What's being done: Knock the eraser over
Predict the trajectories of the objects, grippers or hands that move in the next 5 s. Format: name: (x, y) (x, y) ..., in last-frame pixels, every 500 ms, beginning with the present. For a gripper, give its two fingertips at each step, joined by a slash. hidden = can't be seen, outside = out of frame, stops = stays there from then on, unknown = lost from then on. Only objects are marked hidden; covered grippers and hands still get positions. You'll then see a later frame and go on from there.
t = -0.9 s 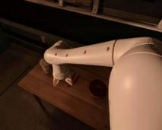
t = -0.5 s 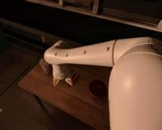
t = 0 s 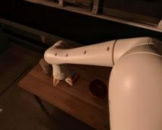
black eraser: (54, 71) (54, 71) (54, 71) (54, 71) (54, 71) (54, 71) (54, 71) (54, 71) (54, 71) (54, 70) (52, 67)
robot's right gripper: (56, 86)/(71, 84) (56, 86)/(71, 84) (56, 86)/(71, 84) (56, 86)/(71, 84) (56, 86)/(71, 84) (56, 85)/(71, 84) (58, 76)/(73, 77) (59, 74)/(64, 74) (56, 72)/(57, 72) (55, 71)/(56, 71) (57, 70)/(58, 70)

